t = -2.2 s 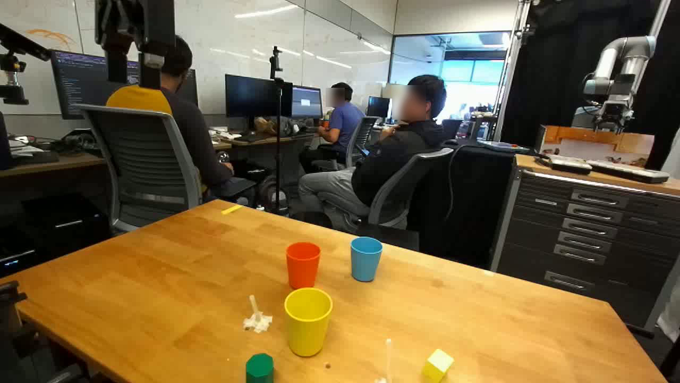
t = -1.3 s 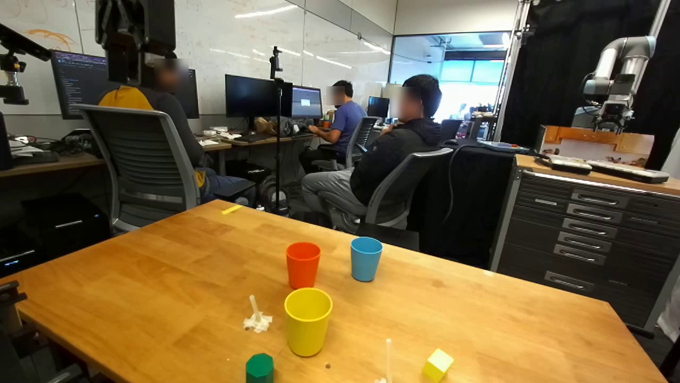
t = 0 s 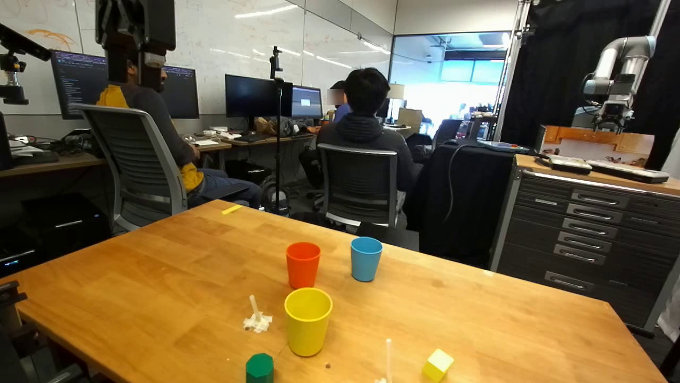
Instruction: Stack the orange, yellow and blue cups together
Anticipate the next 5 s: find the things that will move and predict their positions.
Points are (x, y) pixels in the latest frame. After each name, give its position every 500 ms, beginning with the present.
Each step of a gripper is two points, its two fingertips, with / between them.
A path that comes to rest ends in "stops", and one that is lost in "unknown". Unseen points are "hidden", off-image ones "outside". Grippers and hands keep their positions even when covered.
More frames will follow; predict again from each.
gripper: (152, 87)/(121, 83) (152, 87)/(121, 83) (158, 96)/(129, 91) (219, 135)/(203, 122) (277, 182)/(266, 162) (307, 224)/(300, 201) (315, 262)/(310, 235) (309, 292)/(308, 261) (310, 301)/(309, 268) (314, 285)/(311, 254) (314, 296)/(310, 265)

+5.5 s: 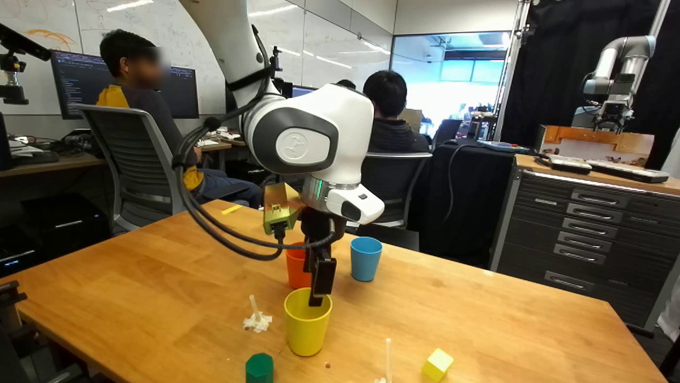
yellow cup: (308, 321) (312, 317) (316, 312) (320, 305) (321, 290) (317, 256) (306, 220) (306, 203) (311, 207) (315, 219) (312, 233)
gripper: (315, 304)/(308, 273) (311, 300)/(308, 287) (312, 293)/(311, 288) (316, 287)/(316, 284) (319, 271)/(318, 270) (314, 241)/(313, 239) (302, 199)/(301, 198) (300, 185)/(300, 184) (312, 180)/(312, 179) (313, 201)/(312, 200) (310, 217)/(309, 216)

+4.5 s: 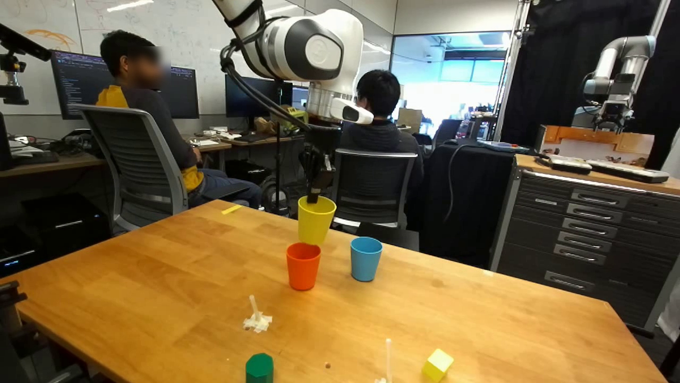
yellow cup: (316, 220) (312, 233) (313, 238) (307, 242) (295, 254) stops
gripper: (313, 202)/(312, 201) (310, 217)/(309, 216) (313, 221)/(312, 220) (304, 225)/(303, 224) (290, 238)/(290, 237) (291, 244)/(287, 237) (292, 243)/(283, 229) (299, 225)/(288, 211) (337, 204)/(325, 188) (364, 224)/(354, 200) (362, 226)/(354, 200)

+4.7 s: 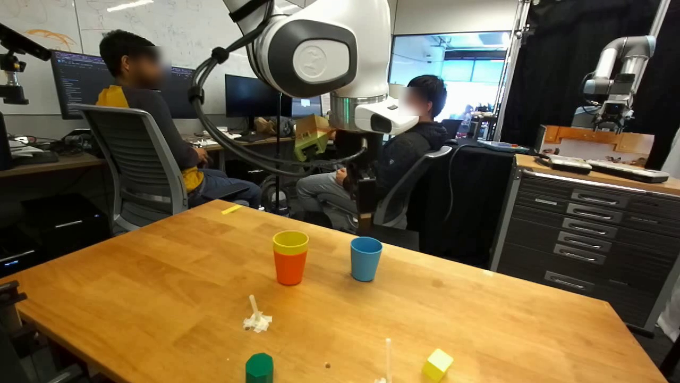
gripper: (365, 226)/(356, 201) (362, 227)/(354, 202) (358, 233)/(351, 208) (364, 235)/(358, 210) (367, 240)/(361, 216) (371, 244)/(364, 221) (371, 254)/(363, 232) (373, 260)/(364, 238) (373, 265)/(364, 244) (370, 266)/(366, 256) (373, 259)/(372, 257)

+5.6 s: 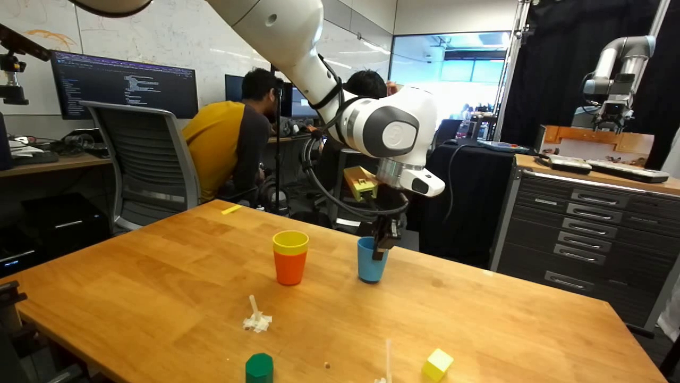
blue cup: (372, 259) (370, 238) (352, 214) (321, 197) (297, 191) (287, 200) (289, 205) (290, 210) (291, 221) (289, 231) (291, 240)
gripper: (377, 260)/(377, 259) (379, 239)/(378, 238) (362, 212)/(360, 211) (329, 191)/(328, 190) (308, 184)/(307, 184) (299, 201)/(297, 200) (303, 205)/(301, 204) (302, 211)/(301, 210) (304, 220)/(303, 219) (302, 232)/(301, 231) (303, 238)/(298, 235)

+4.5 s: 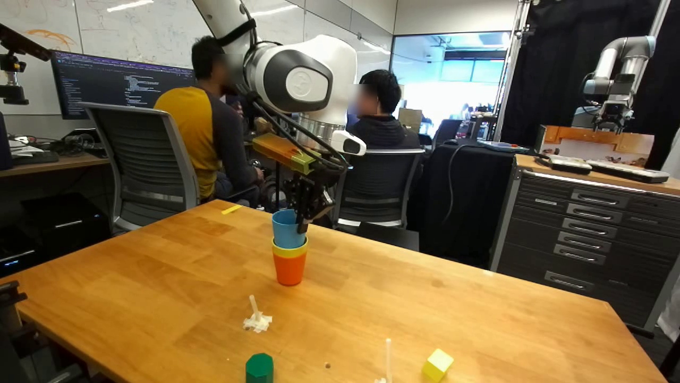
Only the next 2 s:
blue cup: (289, 232) (291, 240) (296, 246) (297, 245) (289, 247)
gripper: (302, 233)/(300, 232) (303, 239)/(298, 235) (313, 240)/(294, 227) (314, 238)/(296, 226) (320, 218)/(293, 207)

